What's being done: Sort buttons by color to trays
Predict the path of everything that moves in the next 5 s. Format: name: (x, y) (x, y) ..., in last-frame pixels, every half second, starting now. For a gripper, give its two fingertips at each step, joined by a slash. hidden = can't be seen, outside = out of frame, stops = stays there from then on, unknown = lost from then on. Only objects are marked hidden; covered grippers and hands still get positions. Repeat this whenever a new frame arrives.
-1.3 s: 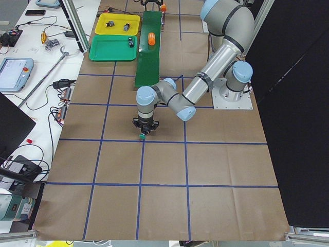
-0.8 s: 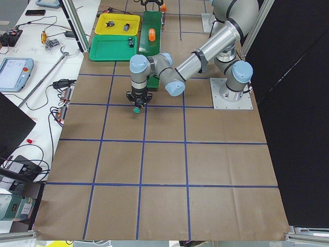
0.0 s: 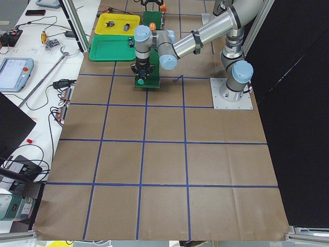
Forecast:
green push button: (141, 79) (145, 75) (147, 70) (147, 64) (148, 59) (148, 54) (148, 50) (148, 46) (149, 41) (148, 37) (146, 33)
robot's left gripper: (141, 77)/(148, 77) (145, 75)/(151, 75) (140, 66)/(153, 65) (144, 48)/(156, 43) (146, 42)/(155, 33) (148, 41)/(152, 32) (152, 40)/(155, 30) stops
robot's right gripper: (158, 14)/(146, 14) (158, 14)/(146, 14) (158, 14)/(146, 14) (158, 14)/(147, 14) (159, 14)/(147, 14) (159, 15)/(147, 15) (157, 22)/(145, 21) (156, 38)/(144, 37) (156, 44)/(144, 42) (154, 40)/(143, 39) (150, 37)/(146, 37)

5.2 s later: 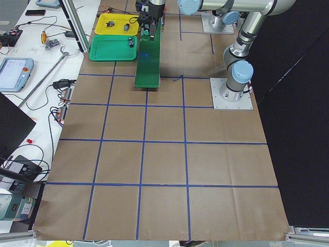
green push button: (146, 31) (132, 28) (124, 35) (121, 44) stops
robot's right gripper: (149, 35)/(145, 34) (136, 30)/(131, 29) (123, 38)/(117, 37) (123, 35)/(111, 32) (135, 21)/(124, 17) outside outside outside outside stops

